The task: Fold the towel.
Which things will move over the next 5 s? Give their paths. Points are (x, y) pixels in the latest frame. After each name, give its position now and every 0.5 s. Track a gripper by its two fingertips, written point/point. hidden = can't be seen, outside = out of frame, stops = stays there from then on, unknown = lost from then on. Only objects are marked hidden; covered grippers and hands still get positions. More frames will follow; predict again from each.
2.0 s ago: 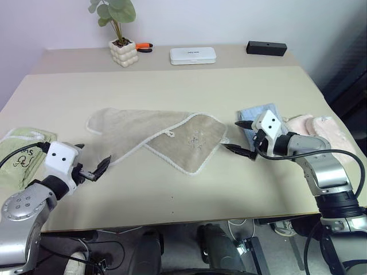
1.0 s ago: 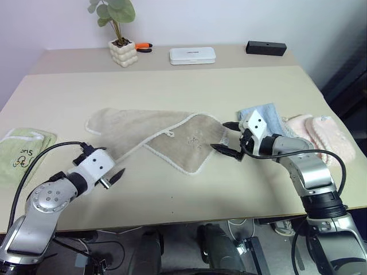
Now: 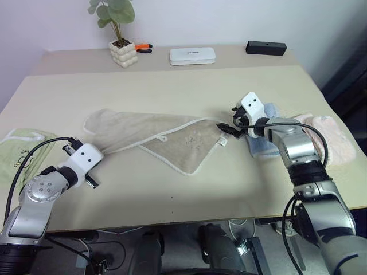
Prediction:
beige towel with white trim: (154, 137) (151, 138) (151, 138) (151, 133) (146, 105) (142, 77) (153, 106) (161, 143) stops
left gripper: (100, 152)/(103, 155) (100, 156)/(103, 158) (102, 157)/(105, 159) (99, 148)/(102, 150) (83, 109)/(86, 112) (67, 71)/(70, 73) (73, 107)/(76, 109) (81, 141)/(83, 143) (96, 131)/(98, 132) (58, 113)/(83, 117) (110, 124)/(130, 136)
right gripper: (232, 109)/(216, 124) (223, 116)/(212, 126) (216, 119)/(211, 124) (221, 109)/(209, 121) (224, 80)/(216, 89) (227, 52)/(224, 56) (228, 92)/(227, 95) (231, 132)/(230, 135) (225, 131)/(223, 134) (236, 119)/(228, 137) (232, 148)/(221, 163)

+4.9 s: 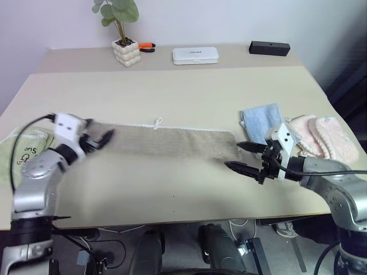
beige towel with white trim: (159, 142) (159, 142) (162, 141) (155, 140) (149, 141) (149, 142) (149, 143) (149, 143) (149, 142) (149, 141) (140, 140)
left gripper: (93, 119)/(115, 129) (177, 142)/(190, 164) (177, 151)/(190, 174) (172, 148)/(186, 169) (153, 152)/(168, 169) (143, 158)/(159, 173) (136, 159)/(153, 171) (114, 161)/(131, 165) (106, 152)/(109, 147) (109, 150)/(112, 148) (123, 150)/(128, 152)
right gripper: (236, 144)/(224, 163) (217, 163)/(212, 160) (229, 155)/(228, 152) (201, 144)/(199, 145) (173, 145)/(171, 148) (167, 143)/(165, 149) (177, 124)/(175, 127) (166, 133)/(164, 143) (162, 116)/(158, 150) (165, 122)/(159, 156) (170, 127)/(165, 158)

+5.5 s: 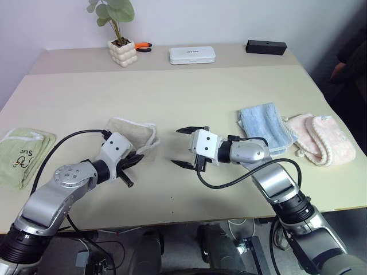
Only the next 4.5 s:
beige towel with white trim: (132, 140) (129, 142) (126, 144) (125, 144) (127, 140) (134, 131) (142, 123) (240, 104) (282, 120) (283, 124)
left gripper: (136, 151)/(144, 155) (128, 146)/(135, 150) (119, 143)/(123, 144) (87, 131)/(102, 129) (70, 126)/(97, 125) (82, 131)/(107, 134) (93, 136)/(118, 143) (124, 133)/(145, 143) (153, 133)/(171, 144) (142, 131)/(160, 141)
right gripper: (175, 131)/(170, 160) (157, 134)/(154, 152) (133, 138)/(132, 141) (159, 128)/(148, 144) (169, 124)/(156, 137) (165, 117)/(157, 124) (161, 111)/(157, 112) (246, 95)/(245, 91) (287, 143)/(286, 138) (313, 111)/(286, 113)

